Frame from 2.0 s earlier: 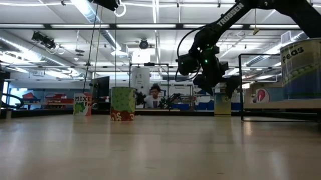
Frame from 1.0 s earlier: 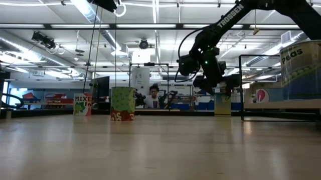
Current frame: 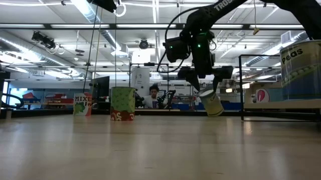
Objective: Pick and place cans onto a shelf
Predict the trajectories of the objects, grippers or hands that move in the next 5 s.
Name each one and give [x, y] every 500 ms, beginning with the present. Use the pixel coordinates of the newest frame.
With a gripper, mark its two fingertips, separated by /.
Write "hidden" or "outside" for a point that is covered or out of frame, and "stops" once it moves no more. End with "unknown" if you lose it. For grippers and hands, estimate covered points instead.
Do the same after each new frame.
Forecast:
yellow corn can: [211, 102] [205, 104] [199, 106] [193, 108] [193, 108] [195, 108] [187, 85] [191, 32] hidden hidden hidden
robot's left gripper: [113, 12]/[116, 9] [114, 11]/[117, 8] [114, 11]/[117, 8] [114, 11]/[117, 8] [114, 11]/[117, 8] [114, 11]/[116, 9] [114, 5]/[116, 1] outside outside outside outside
robot's right gripper: [201, 90]/[216, 91] [197, 93]/[213, 94] [186, 90]/[198, 94] [184, 90]/[192, 95] [183, 98]/[192, 105] [180, 108]/[189, 115] [175, 93]/[186, 100] [176, 27]/[191, 41] outside outside outside

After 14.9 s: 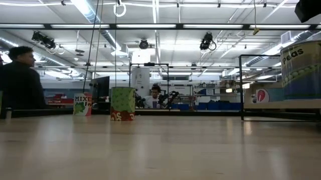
green and red can: [123, 104] [123, 104] [123, 104] [123, 104] [123, 104] [123, 104] [123, 104] [123, 104] [125, 104] [124, 98] [167, 19]
robot's right gripper: outside outside outside outside outside outside [120, 16]/[128, 25] [110, 75]/[123, 78] [115, 91]/[127, 95] [118, 88]/[126, 91] [161, 5]/[161, 22]

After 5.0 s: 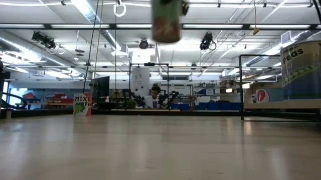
robot's right gripper: [161, 5]/[161, 22] outside outside outside outside outside outside outside outside outside outside

